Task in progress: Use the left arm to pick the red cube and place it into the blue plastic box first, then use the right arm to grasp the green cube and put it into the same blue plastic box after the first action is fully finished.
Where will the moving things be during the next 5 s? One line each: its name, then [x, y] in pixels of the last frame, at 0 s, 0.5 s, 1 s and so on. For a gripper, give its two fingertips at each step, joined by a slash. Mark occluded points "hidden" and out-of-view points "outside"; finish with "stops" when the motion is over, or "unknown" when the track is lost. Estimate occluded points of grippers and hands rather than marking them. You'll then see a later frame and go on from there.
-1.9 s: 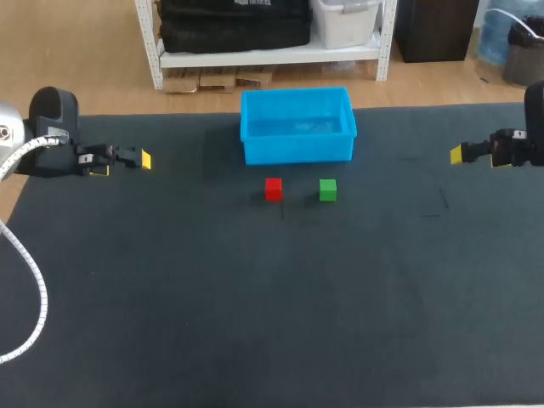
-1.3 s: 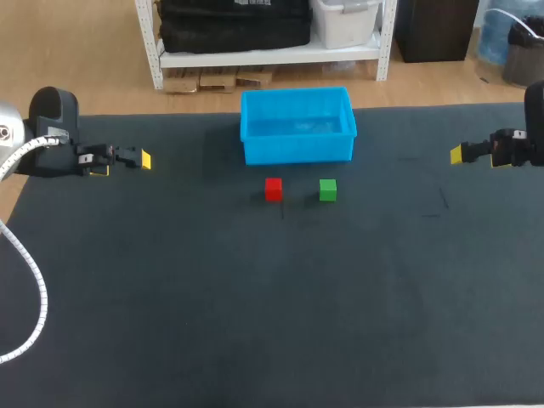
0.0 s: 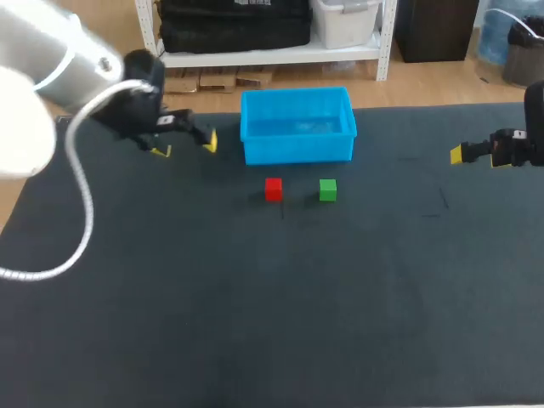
red cube: [274, 190] [274, 190] [274, 190] [274, 190] [274, 190] [274, 190] [274, 190] [274, 190] [269, 190] [270, 186] [267, 154]
robot's left gripper: [165, 152]/[208, 149] [178, 146]/[222, 144] [180, 150]/[226, 145] [210, 148]/[257, 145] [230, 160]/[276, 157] [240, 176]/[284, 174] [246, 188]/[289, 185] [246, 190]/[289, 188] [260, 191]/[275, 190] [261, 187]/[276, 187] [259, 155]/[274, 155]

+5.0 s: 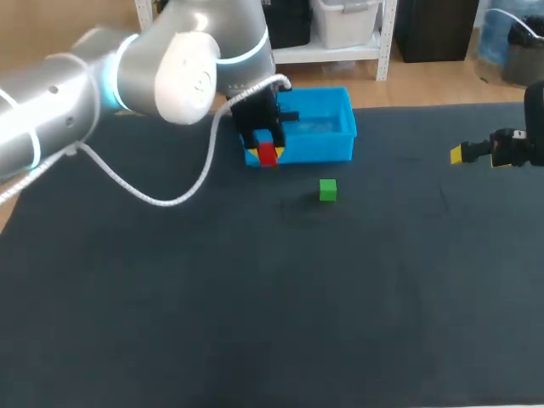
red cube: [267, 154] [249, 137] [236, 121] [235, 102] [244, 90] [255, 95] [263, 102] [264, 110] [268, 120] [279, 137] [280, 139]
robot's left gripper: [259, 155]/[274, 155] [239, 129]/[255, 129] [229, 125]/[246, 125] [226, 99]/[242, 100] [242, 85]/[257, 85] [252, 92]/[266, 92] [258, 104]/[272, 104] [258, 111]/[272, 111] [258, 117]/[278, 117] [249, 105]/[290, 105] [231, 93]/[272, 96]

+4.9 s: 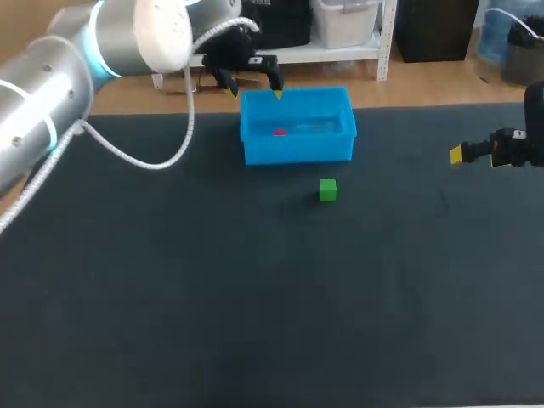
robot's left gripper: [236, 94]/[276, 96] [214, 109]/[255, 112] [187, 147]/[229, 153] [167, 164]/[206, 172] [161, 169]/[197, 176] [159, 175]/[190, 185] stops
robot's right gripper: [453, 161]/[491, 163] [453, 161]/[491, 163] [453, 161]/[491, 163] [453, 161]/[491, 163] [453, 161]/[491, 163] [453, 161]/[491, 163] [448, 160]/[486, 160] [397, 168]/[441, 168] [364, 192]/[411, 190] [361, 191]/[409, 188] [344, 197]/[393, 199]

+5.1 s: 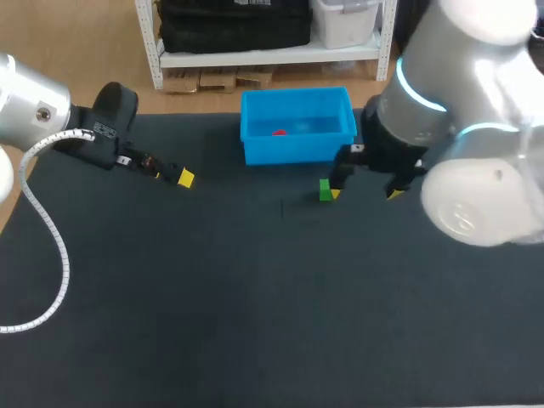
green cube: [328, 190] [328, 190] [328, 190] [328, 190] [329, 190] [332, 190] [332, 176] [330, 144] [332, 131] [338, 135] [323, 122]
robot's right gripper: [337, 195]/[386, 196] [317, 186]/[364, 185] [312, 183]/[358, 180] [311, 187]/[355, 184] [311, 191]/[354, 187] [326, 191]/[341, 190] [325, 181]/[340, 181] [317, 141]/[333, 141] [323, 127]/[340, 128] [325, 132]/[342, 134] [315, 121]/[331, 122]

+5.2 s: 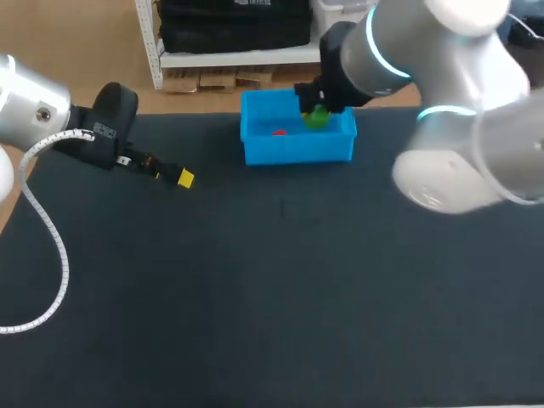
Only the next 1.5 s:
green cube: [317, 116] [310, 103] [309, 107] [307, 112]
robot's right gripper: [305, 115]/[321, 115] [299, 101]/[313, 101] [295, 109]/[308, 109] [297, 111]/[310, 111]

